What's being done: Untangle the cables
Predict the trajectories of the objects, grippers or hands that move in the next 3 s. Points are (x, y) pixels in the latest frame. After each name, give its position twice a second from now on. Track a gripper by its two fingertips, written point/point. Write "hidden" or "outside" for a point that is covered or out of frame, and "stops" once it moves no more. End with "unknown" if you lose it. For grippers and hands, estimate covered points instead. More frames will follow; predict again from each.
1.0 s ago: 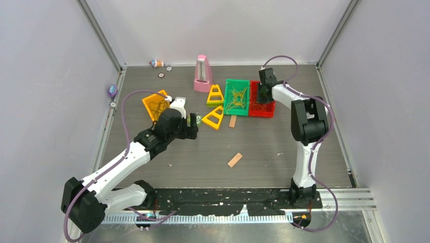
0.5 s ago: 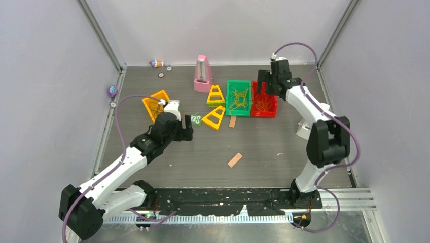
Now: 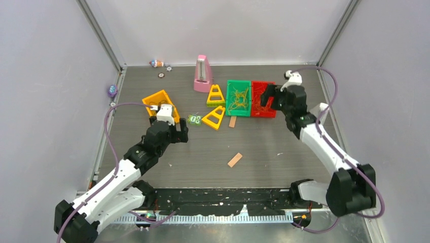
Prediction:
robot's left gripper: (167, 126)/(187, 128) (152, 127)/(173, 126) (140, 125)/(161, 122) (142, 120)/(162, 119) stops
robot's right gripper: (261, 96)/(280, 98) (266, 110)/(284, 111) (278, 111)/(298, 113) (285, 109)/(305, 112) (282, 113)/(302, 116) (280, 115)/(299, 116) (279, 114)/(298, 115)

